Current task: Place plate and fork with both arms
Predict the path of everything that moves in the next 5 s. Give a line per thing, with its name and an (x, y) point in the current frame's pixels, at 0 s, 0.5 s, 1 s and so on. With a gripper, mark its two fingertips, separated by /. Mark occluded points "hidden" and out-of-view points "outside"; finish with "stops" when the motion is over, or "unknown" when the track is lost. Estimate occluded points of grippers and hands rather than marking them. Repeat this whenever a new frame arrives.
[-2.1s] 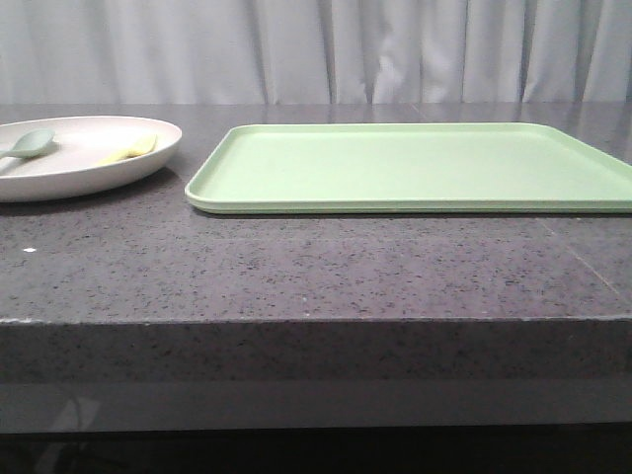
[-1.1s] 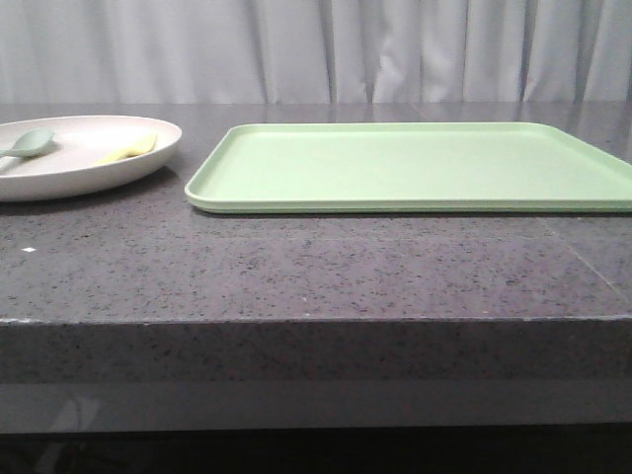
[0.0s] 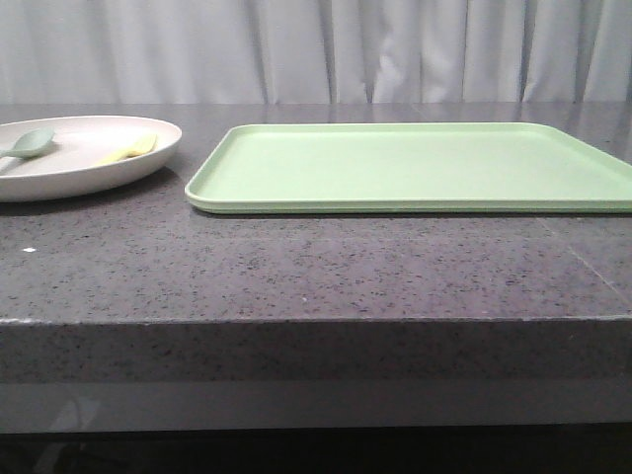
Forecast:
pale pink plate: (57, 159) (57, 159) (57, 159) (57, 159) (56, 158) (55, 158) (55, 158) (68, 141) (125, 70) (268, 72) (359, 119)
yellow fork: (122, 155) (122, 155) (122, 155) (122, 155) (122, 154) (122, 154) (122, 154) (137, 137) (199, 64) (334, 70) (412, 122)
grey-green spoon: (14, 151) (14, 151) (14, 151) (13, 151) (13, 150) (13, 150) (13, 150) (26, 134) (85, 65) (221, 68) (304, 115)
robot's left gripper: outside outside outside outside outside outside outside outside (5, 88)/(7, 86) (173, 73)/(176, 71) (266, 140)/(268, 138)

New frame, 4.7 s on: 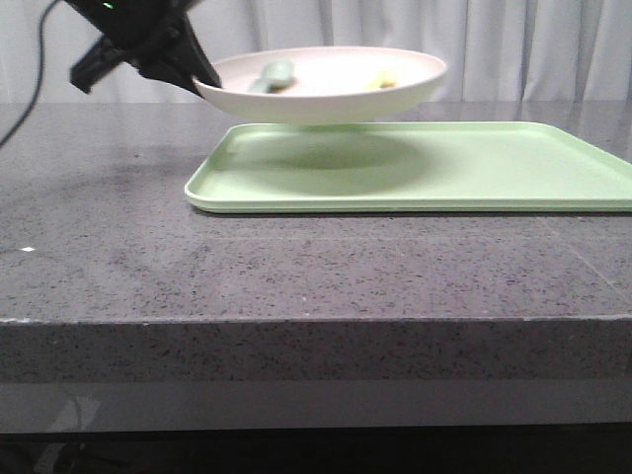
pale pink plate: (320, 85) (379, 136) (378, 147) stops
yellow fork: (379, 85) (429, 140) (427, 151) stops
grey-green spoon: (269, 81) (322, 132) (322, 143) stops
robot's left gripper: (215, 99)/(217, 97) (276, 151)/(278, 149) (274, 164)/(281, 159) (240, 137)/(277, 121) outside outside outside stops
robot's right gripper: outside outside outside outside outside outside outside outside outside (466, 67)/(515, 62) (438, 92)/(481, 93)

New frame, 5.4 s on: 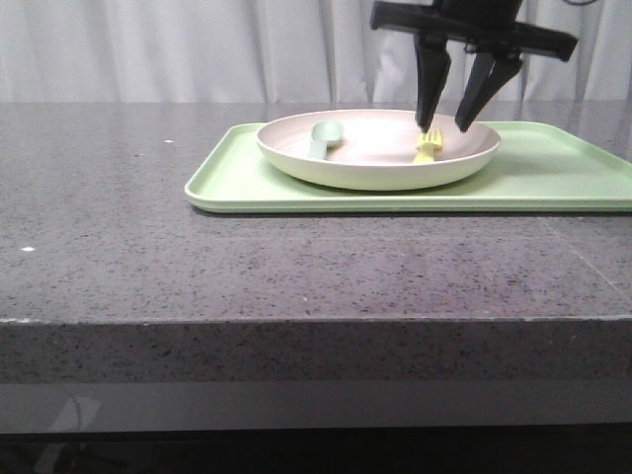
yellow fork: (427, 153) (427, 153) (426, 153) (434, 153) (442, 149) (453, 121) (484, 65) (569, 123) (557, 145) (558, 157) (561, 167)
robot's right gripper: (441, 125)/(476, 131) (426, 140)/(459, 147) (422, 153)/(454, 159) (438, 158)/(471, 163) (447, 159)/(463, 161) (447, 125)/(456, 126) (483, 70)/(493, 71) (572, 125)/(581, 130) (558, 149)/(566, 155) (560, 168)/(570, 174) (562, 149)/(599, 168)

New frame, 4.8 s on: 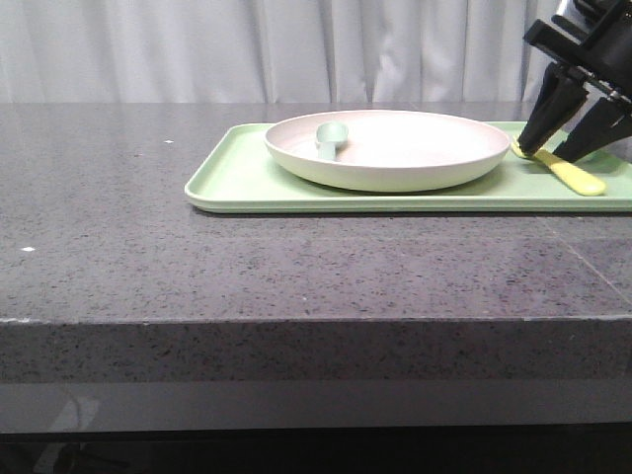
robot's right gripper: (550, 159)/(580, 177) (613, 81)/outside outside outside outside outside outside outside outside stops

